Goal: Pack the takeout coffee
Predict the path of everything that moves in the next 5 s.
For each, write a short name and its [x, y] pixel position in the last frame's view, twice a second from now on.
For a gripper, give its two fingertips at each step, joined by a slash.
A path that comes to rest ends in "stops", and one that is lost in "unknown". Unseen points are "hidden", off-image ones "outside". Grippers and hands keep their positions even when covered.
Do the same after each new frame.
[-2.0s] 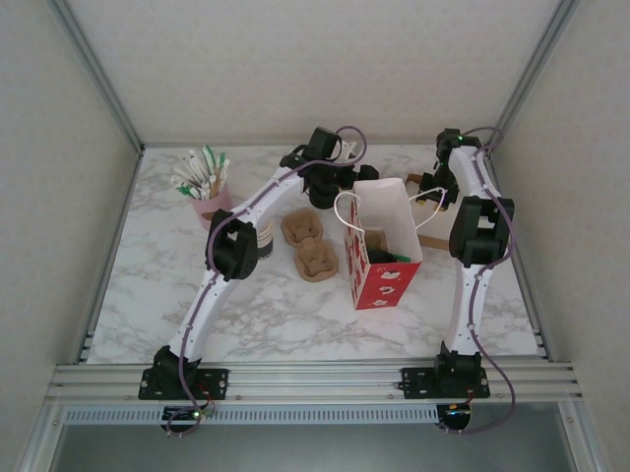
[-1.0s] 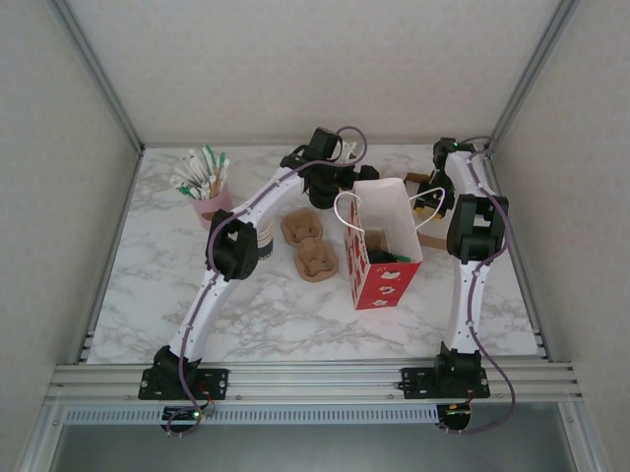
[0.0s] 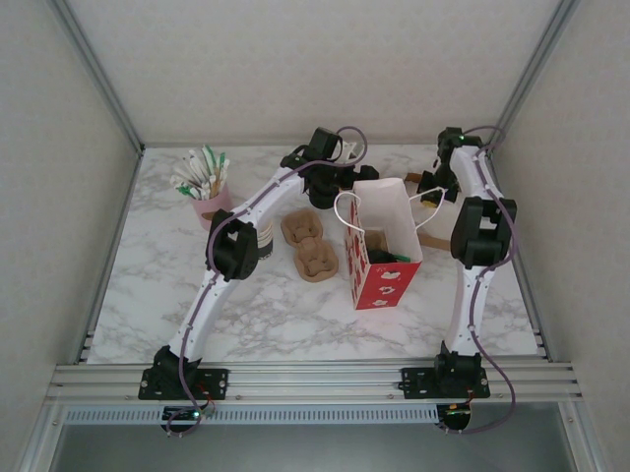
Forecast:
white paper napkin: [438, 209] [436, 187] [450, 159] [459, 142] [419, 148] [390, 167] [384, 193] [385, 210] [380, 217] [376, 223] [377, 230]
robot's left gripper: [357, 185]/[379, 183] [349, 163]/[374, 162] [328, 139]/[357, 143] [311, 115]/[344, 135] [317, 126]/[350, 155] [294, 149]/[326, 167] [325, 193]/[340, 198] [344, 215]/[346, 215] stops
robot's right gripper: [427, 205]/[427, 205] [440, 181]/[440, 181] [460, 158]/[460, 158] [470, 147]/[470, 147] [420, 153]/[420, 153] [398, 168]/[398, 168] [391, 197]/[391, 197] [394, 212]/[394, 212] [386, 219]/[386, 219] [384, 222]/[384, 222] [371, 228]/[371, 228]

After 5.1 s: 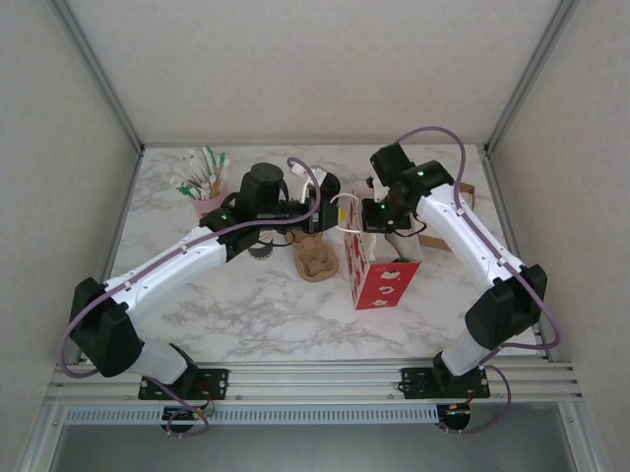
robot's left gripper: [344, 215]/[344, 215] [343, 215]/[344, 215] [340, 214]/[344, 215] [335, 210]/[346, 213] [317, 192]/[340, 199] [266, 179]/[295, 188] [224, 186]/[258, 185] [179, 197]/[214, 182] [160, 237]/[192, 218] [154, 249]/[189, 233] [162, 240]/[196, 227]
robot's right gripper: [370, 229]/[370, 229] [364, 233]/[371, 234] [361, 224]/[383, 225] [362, 209]/[396, 212] [374, 198]/[412, 201] [399, 194]/[439, 194] [429, 201]/[473, 205] [461, 202]/[503, 219] [468, 238]/[499, 262] [459, 247]/[489, 267] [449, 247]/[480, 263]

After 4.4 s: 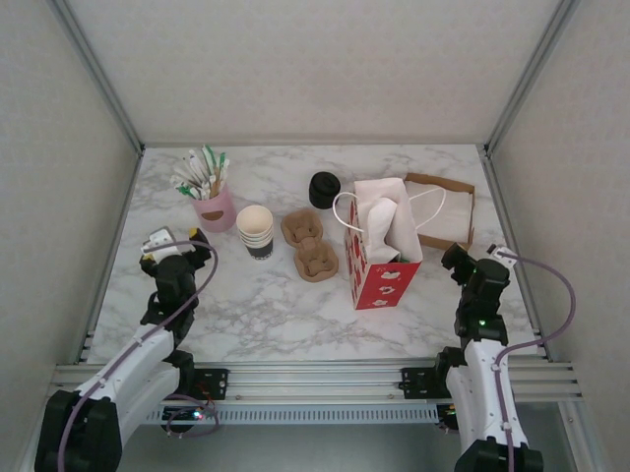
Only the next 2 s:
robot's left gripper: [154, 247]/[189, 230] [161, 242]/[195, 228] [159, 234]/[193, 221] [165, 232]/[200, 223] [165, 227]/[199, 219]
robot's right gripper: [460, 247]/[489, 268] [453, 248]/[484, 265] [434, 233]/[466, 244] [411, 228]/[444, 230] [411, 228]/[444, 230]

